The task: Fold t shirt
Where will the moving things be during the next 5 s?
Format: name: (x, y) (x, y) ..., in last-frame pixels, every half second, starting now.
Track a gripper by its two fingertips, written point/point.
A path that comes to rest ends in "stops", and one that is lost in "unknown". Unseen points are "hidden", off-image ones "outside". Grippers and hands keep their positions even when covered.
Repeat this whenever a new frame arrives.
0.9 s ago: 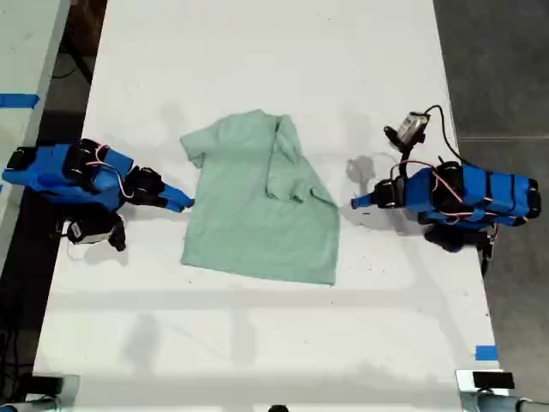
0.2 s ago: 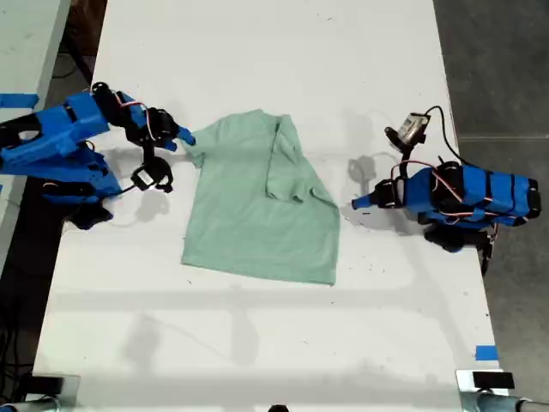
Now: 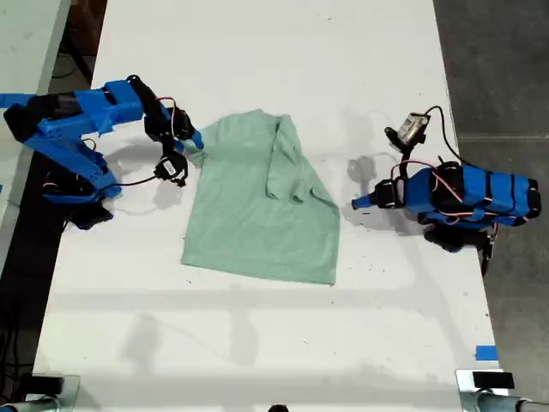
robot's left gripper: (192, 144)/(202, 142) (192, 138)/(202, 135) (199, 132)/(199, 132) (258, 167)/(263, 167) (221, 134)/(221, 134) (190, 182)/(190, 182) (192, 187)/(192, 187) stops

